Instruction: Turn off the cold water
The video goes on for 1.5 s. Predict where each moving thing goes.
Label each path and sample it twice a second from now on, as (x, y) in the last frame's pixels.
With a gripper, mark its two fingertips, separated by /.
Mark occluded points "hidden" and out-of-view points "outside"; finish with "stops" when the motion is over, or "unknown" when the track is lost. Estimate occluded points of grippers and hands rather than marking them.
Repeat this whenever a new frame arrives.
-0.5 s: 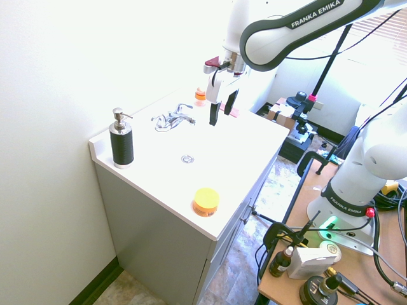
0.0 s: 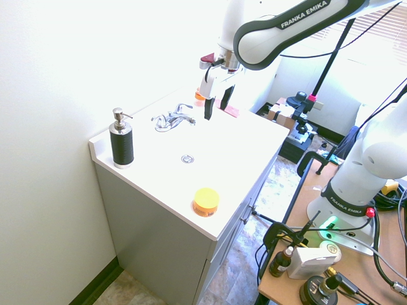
robot gripper: (207, 119)/(222, 110) (197, 109)/(212, 101) (193, 110)/(209, 101) (190, 112)/(205, 102)

